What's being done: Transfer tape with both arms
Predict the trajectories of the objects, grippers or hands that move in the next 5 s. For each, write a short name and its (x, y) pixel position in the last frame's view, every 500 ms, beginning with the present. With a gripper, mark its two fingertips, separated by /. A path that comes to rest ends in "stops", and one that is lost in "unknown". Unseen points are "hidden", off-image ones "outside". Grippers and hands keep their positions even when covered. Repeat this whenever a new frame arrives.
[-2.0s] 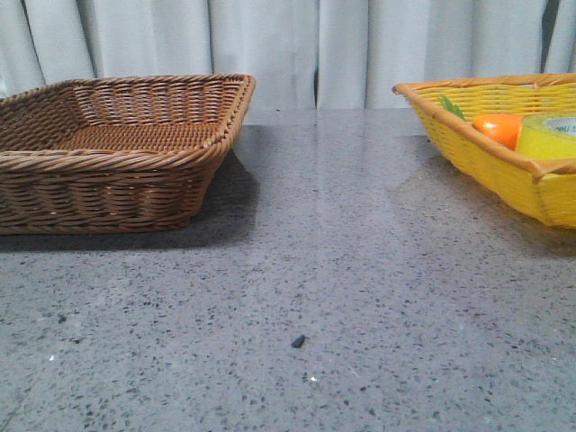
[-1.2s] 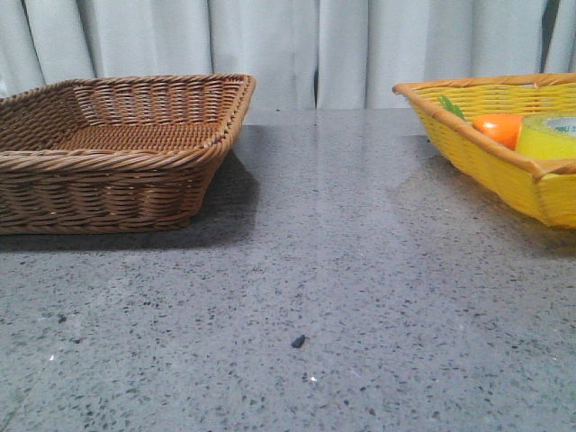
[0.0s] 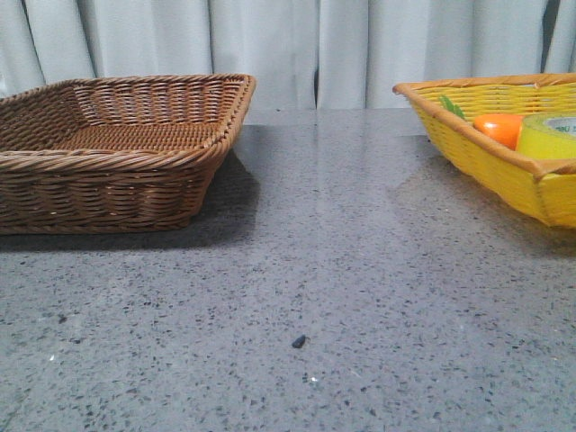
yellow tape roll: (558, 149) (558, 149) (558, 149) (558, 149) (558, 149) (558, 149) (560, 150) (553, 63) (405, 16) (355, 140) (344, 184)
right gripper: outside outside outside outside outside (500, 149)/(574, 137) (527, 167)/(558, 158) (512, 70)/(544, 61) (324, 13)/(353, 4) (282, 143)/(319, 135) (275, 157)/(322, 148)

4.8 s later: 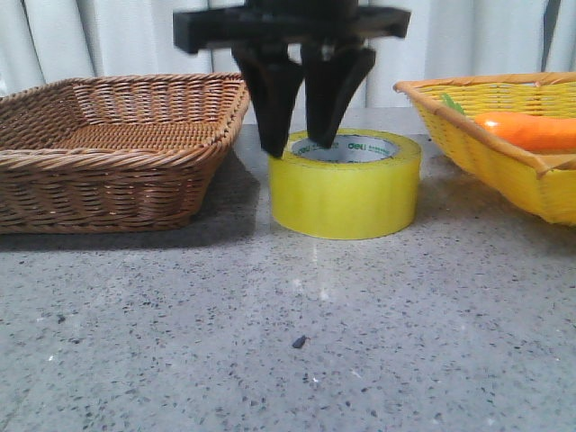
yellow tape roll: (344, 184) (344, 184) (344, 184) (344, 184) (344, 184) (335, 178) hidden (106, 87) (112, 125) (119, 138) (125, 144)
left gripper: outside outside outside (348, 121)/(429, 143) (352, 172)/(426, 198) (364, 188)/(402, 206) outside (142, 99)/(168, 110) (144, 130)/(174, 140) outside outside

